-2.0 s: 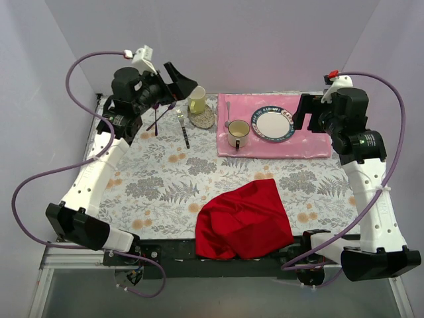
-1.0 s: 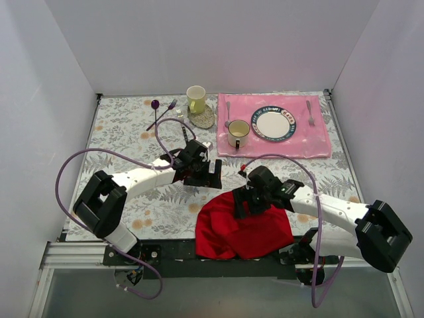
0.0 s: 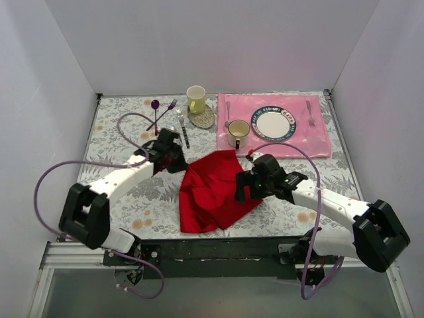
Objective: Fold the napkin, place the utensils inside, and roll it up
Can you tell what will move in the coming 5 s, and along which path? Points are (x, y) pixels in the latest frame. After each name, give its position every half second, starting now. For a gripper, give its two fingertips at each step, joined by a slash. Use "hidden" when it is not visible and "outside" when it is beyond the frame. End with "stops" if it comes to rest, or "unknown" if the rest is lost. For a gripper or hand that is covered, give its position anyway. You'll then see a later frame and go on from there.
red cloth napkin: (215, 193) (186, 178) (190, 180) (197, 183) (210, 186) (210, 186) (210, 186) (198, 176) (181, 162) (159, 153) (134, 164)
robot's left gripper: (187, 168)/(188, 168) (166, 173)/(167, 172) (166, 176)/(167, 175) (157, 183)/(160, 181) (158, 164)/(179, 151) (165, 159)/(186, 153) (164, 158)/(185, 152) (165, 152)/(184, 148) (159, 142)/(160, 142) (83, 113)/(84, 111) (58, 100)/(60, 98)
robot's right gripper: (235, 198)/(253, 194) (201, 189)/(218, 187) (193, 186)/(196, 186) (238, 179)/(238, 179) (256, 187)/(265, 186) (241, 175)/(256, 171) (238, 175)/(248, 171) (241, 173)/(241, 173) (227, 165)/(227, 165) (184, 158)/(184, 158) (182, 155)/(182, 155)

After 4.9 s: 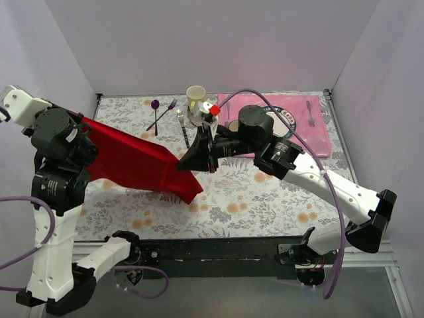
red cloth napkin: (129, 160) (153, 180) (144, 152) (116, 162) (138, 186) (152, 198) (158, 194) stops
robot's left gripper: (49, 107)/(50, 105) (113, 126)/(114, 126) (79, 97)/(80, 95) (14, 119)/(15, 116) (92, 107)/(94, 106) (121, 149)/(123, 149) (114, 144)/(129, 136) (117, 146)/(134, 133) (183, 158)/(195, 149) (191, 162)/(198, 156) (192, 160)/(197, 155)
robot's right gripper: (176, 166)/(176, 166) (193, 141)/(193, 141) (176, 146)/(176, 146) (165, 171)/(165, 171) (186, 137)/(186, 137) (194, 154)/(194, 154) (200, 137)/(206, 135) (200, 155)/(213, 147) (216, 170)/(224, 166) (224, 166)/(233, 163) (225, 169)/(233, 165)

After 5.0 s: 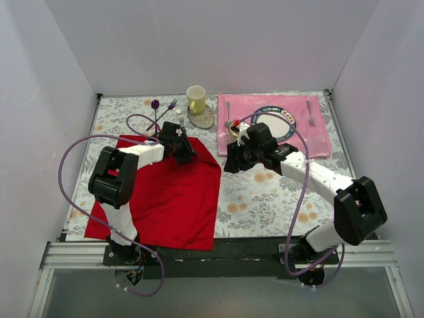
robot's left gripper: (192, 160)/(197, 155) (193, 156)/(195, 155) (197, 143)/(198, 142) (176, 147)/(194, 135) (137, 152)/(154, 135) (138, 157)/(156, 141) (138, 158)/(156, 141) (139, 158)/(157, 141) (140, 158)/(158, 141) (142, 160)/(159, 143) (149, 163)/(166, 147)
robot's right gripper: (225, 169)/(233, 165) (224, 170)/(232, 166) (225, 174)/(232, 171) (203, 162)/(214, 153) (198, 157)/(202, 154) (193, 156)/(198, 152) (192, 156)/(196, 152) (193, 153)/(195, 152) (196, 151)/(196, 151) (204, 146)/(204, 146) (192, 154)/(197, 150)

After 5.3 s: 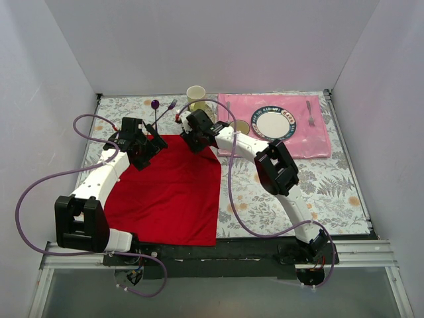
red cloth napkin: (162, 191) (162, 191) (162, 190) (162, 190) (162, 190) (163, 188) (165, 185) (167, 181) stops
robot's left gripper: (149, 163)/(166, 147) (149, 163)/(166, 147) (149, 162)/(166, 146) (149, 162)/(166, 146) (154, 162)/(170, 146) (154, 162)/(170, 146) (153, 163)/(170, 146) (150, 161)/(167, 144) (117, 196)/(126, 174) (113, 215)/(115, 198) (108, 231)/(107, 214)
robot's right gripper: (192, 150)/(197, 146) (194, 153)/(198, 149) (196, 150)/(196, 150) (192, 142)/(192, 142) (190, 140)/(190, 140) (203, 126)/(203, 126) (210, 125)/(210, 125) (214, 121)/(214, 121) (209, 120)/(215, 116) (193, 133)/(200, 128) (197, 154)/(203, 149)

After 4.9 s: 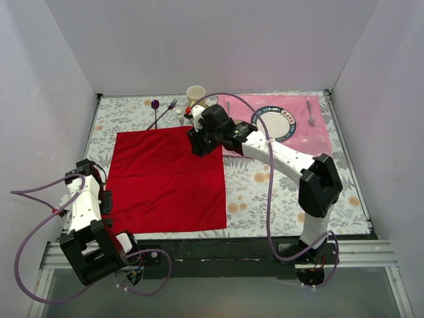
robot's left gripper: (109, 227)/(109, 210) (104, 232)/(100, 212) (102, 234)/(98, 213) (101, 236)/(96, 220) (99, 223)/(98, 222) (88, 212)/(88, 210) (103, 228)/(98, 212) (103, 228)/(98, 212) (100, 225)/(99, 221) (98, 226)/(93, 211) (98, 220)/(98, 204)
robot's right gripper: (192, 151)/(198, 147) (200, 156)/(206, 151) (201, 158)/(207, 154) (204, 162)/(209, 157) (205, 161)/(210, 156) (203, 164)/(207, 160) (201, 168)/(205, 163) stops

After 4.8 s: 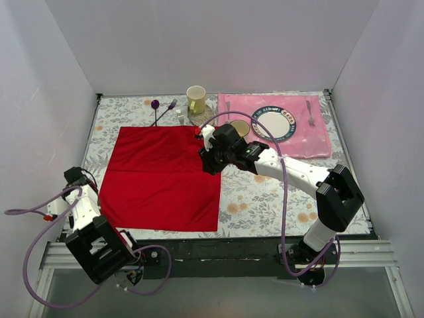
robot's left gripper: (95, 223)/(92, 208) (93, 217)/(95, 199) (94, 231)/(91, 212) (90, 226)/(88, 219) (95, 231)/(89, 215) (94, 227)/(91, 220) (91, 220)/(90, 219) (101, 201)/(101, 200) (123, 181)/(123, 179) (136, 172)/(136, 171) (134, 174)/(135, 173)
robot's right gripper: (203, 169)/(206, 165) (203, 169)/(206, 165) (203, 169)/(206, 166) (203, 169)/(206, 166) (202, 171)/(205, 168) (202, 170)/(204, 167) (201, 171)/(204, 168) (182, 183)/(185, 179) (157, 187)/(162, 181) (145, 186)/(151, 178) (132, 183)/(142, 172)

